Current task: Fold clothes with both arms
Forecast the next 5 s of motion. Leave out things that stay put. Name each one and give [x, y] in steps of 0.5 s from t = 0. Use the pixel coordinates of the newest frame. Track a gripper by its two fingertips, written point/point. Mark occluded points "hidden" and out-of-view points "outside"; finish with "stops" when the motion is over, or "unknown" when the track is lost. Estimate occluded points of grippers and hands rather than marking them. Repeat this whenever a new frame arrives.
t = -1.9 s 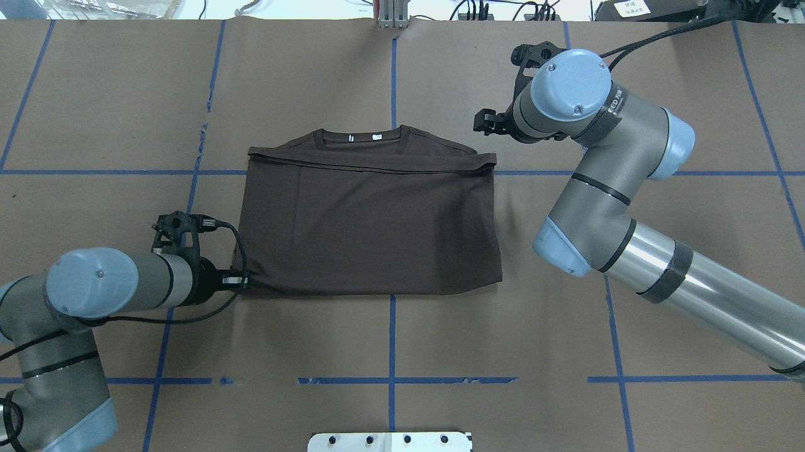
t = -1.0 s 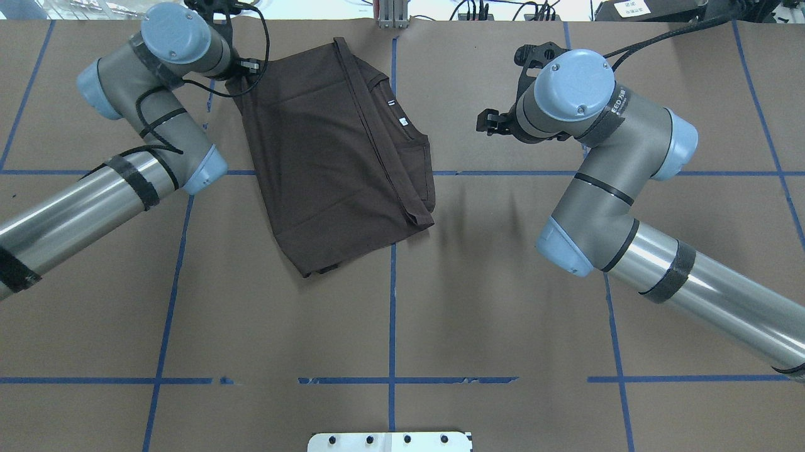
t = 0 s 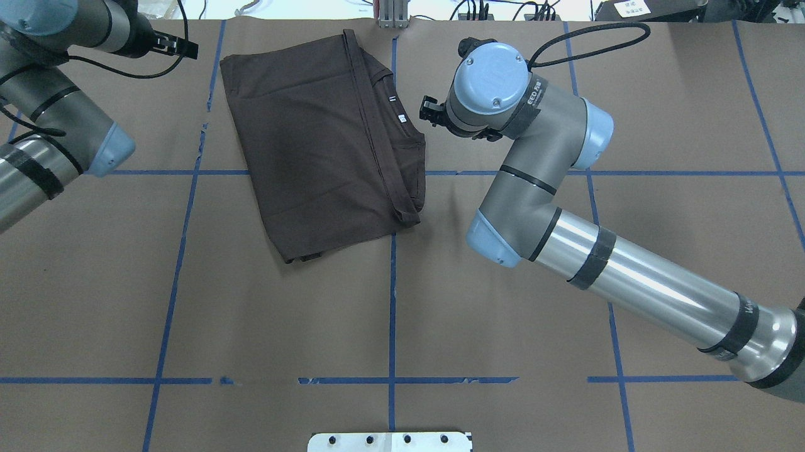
dark brown T-shirt: [323, 143] [323, 143] [323, 143] [324, 143] [326, 144] [335, 150] [359, 168] [380, 185] stops
robot's left gripper: [156, 44]/[196, 54] [147, 50]/[190, 61] [147, 55]/[190, 66] [148, 58]/[190, 69] [147, 60]/[189, 71] [147, 62]/[189, 72] [148, 61]/[190, 72] [150, 61]/[193, 72] [151, 61]/[193, 72] [156, 65]/[198, 75] [157, 65]/[199, 76]
robot's right gripper: [437, 122]/[477, 134] [411, 137]/[433, 144] [406, 152]/[425, 157] [408, 158]/[427, 162] [412, 161]/[424, 164] [423, 165]/[425, 165] [453, 201]/[454, 202] [462, 224]/[468, 225] [429, 237]/[471, 234] [414, 275]/[458, 256] [423, 283]/[462, 261]

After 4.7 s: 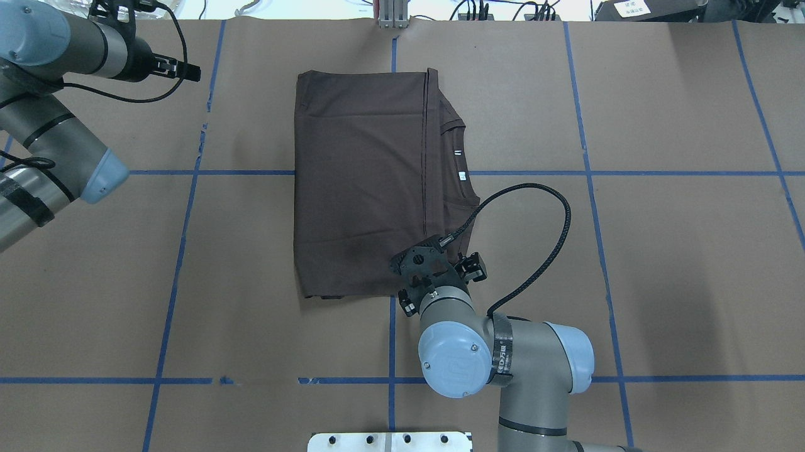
robot's left gripper: [157, 65]/[199, 75] [157, 65]/[199, 75] [158, 65]/[200, 75] [158, 65]/[200, 75] [158, 65]/[200, 75] [158, 68]/[200, 77] [156, 69]/[198, 78] [166, 75]/[207, 82] [205, 136]/[245, 133] [258, 242]/[301, 232] [296, 295]/[322, 285]
robot's right gripper: [418, 279]/[459, 258] [424, 286]/[463, 263] [424, 283]/[451, 268] [434, 278]/[437, 276] [438, 273]/[439, 273] [469, 277]/[471, 277] [456, 282]/[484, 276] [437, 246]/[486, 240] [430, 211]/[479, 218] [438, 193]/[486, 205] [443, 193]/[490, 206]

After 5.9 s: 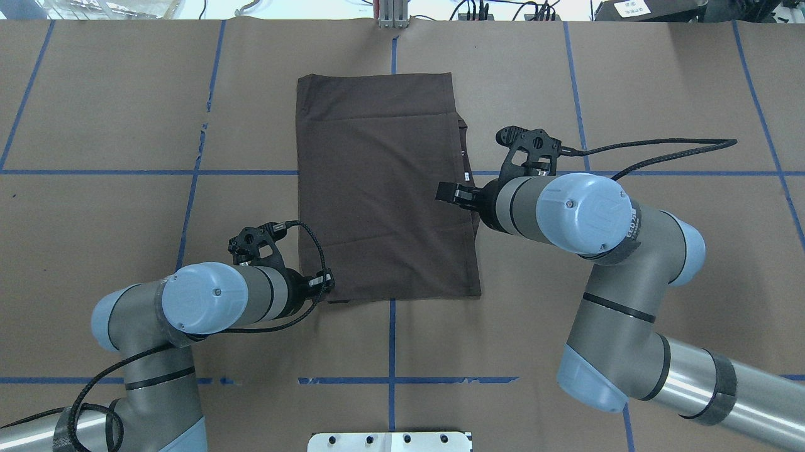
robot's left gripper: [311, 293]/[330, 285] [320, 288]/[321, 288] stops
robot's right gripper: [447, 195]/[493, 207] [447, 197]/[494, 209] [447, 213]/[486, 232] [438, 234]/[477, 253] [426, 246]/[463, 263] [428, 258]/[464, 274] [431, 261]/[466, 277] [432, 262]/[467, 277] [433, 264]/[468, 280] [436, 264]/[458, 274] [444, 265]/[446, 266]

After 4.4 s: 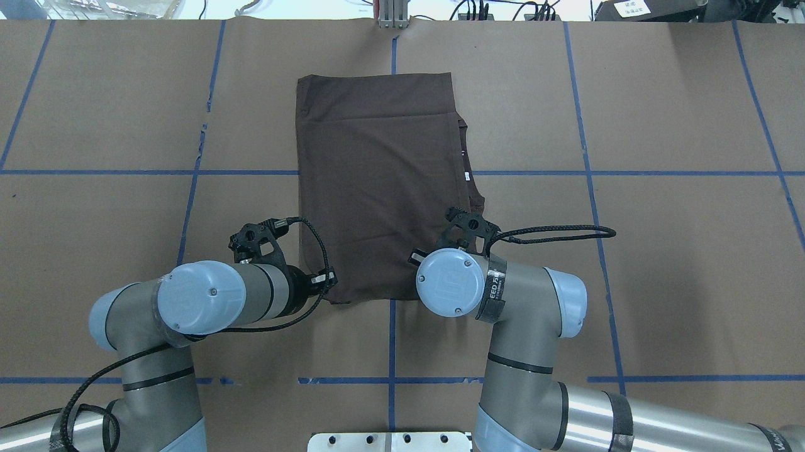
dark brown T-shirt: [386, 187] [386, 187] [387, 192] [394, 230] [395, 249] [395, 225] [397, 221] [395, 215] stops
robot's left gripper: [325, 286]/[325, 286] [325, 286]/[326, 286] [326, 285]/[327, 285] [315, 289]/[316, 289] [304, 303]/[304, 303] [312, 246]/[312, 246] [318, 180]/[318, 180] [322, 154]/[323, 154] [315, 158]/[320, 157] [279, 155]/[318, 152] [260, 154]/[306, 153]
robot's right gripper: [434, 263]/[462, 276] [444, 266]/[446, 267] [439, 260]/[440, 261] [449, 282]/[451, 284] [467, 298]/[469, 299] [470, 250]/[473, 251] [460, 205]/[461, 206] [446, 192]/[447, 193] [448, 190]/[450, 191] [423, 180]/[454, 191] [385, 215]/[432, 219]

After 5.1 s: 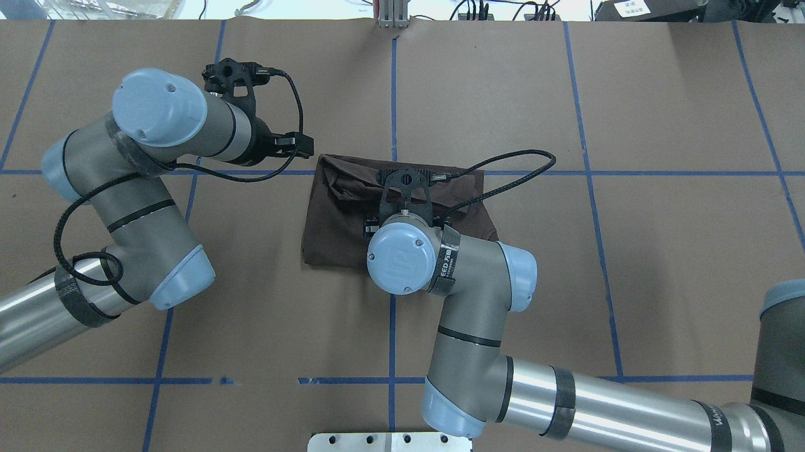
robot's left gripper: [259, 154]/[306, 153] [258, 154]/[305, 153] [259, 154]/[306, 152] [258, 155]/[305, 154] [277, 181]/[323, 180] [309, 191]/[354, 189] [312, 188]/[356, 186] [312, 158]/[355, 155] [295, 114]/[337, 113] [293, 116]/[336, 113] [322, 142]/[351, 136]
robot's right gripper: [385, 219]/[432, 220] [394, 224]/[439, 221] [411, 199]/[456, 197] [440, 129]/[484, 131] [456, 87]/[500, 91] [463, 90]/[508, 95] [465, 92]/[510, 97] stops

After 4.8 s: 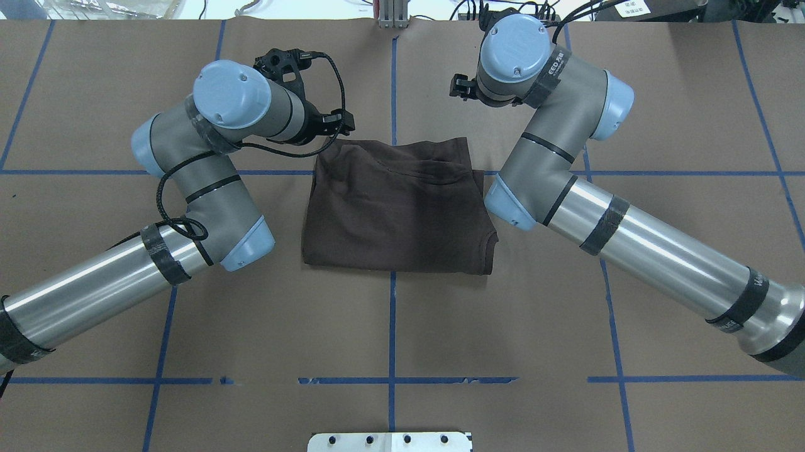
dark brown T-shirt: [399, 206] [399, 206] [398, 206] [394, 203] [388, 198] [382, 193] stops
robot's left gripper: [306, 137]/[348, 130] [340, 144]/[352, 141] [344, 151]/[350, 149] [335, 140]/[336, 140] [314, 130]/[316, 129] [288, 123]/[317, 120] [170, 96]/[216, 109] outside/[14, 97] outside outside outside
robot's right gripper: [467, 96]/[512, 101] [469, 98]/[513, 103] [471, 101]/[516, 106] [471, 103]/[515, 107] [471, 104]/[515, 108] [472, 105]/[517, 109] [566, 87]/[613, 84] [747, 105]/[793, 93] outside outside outside

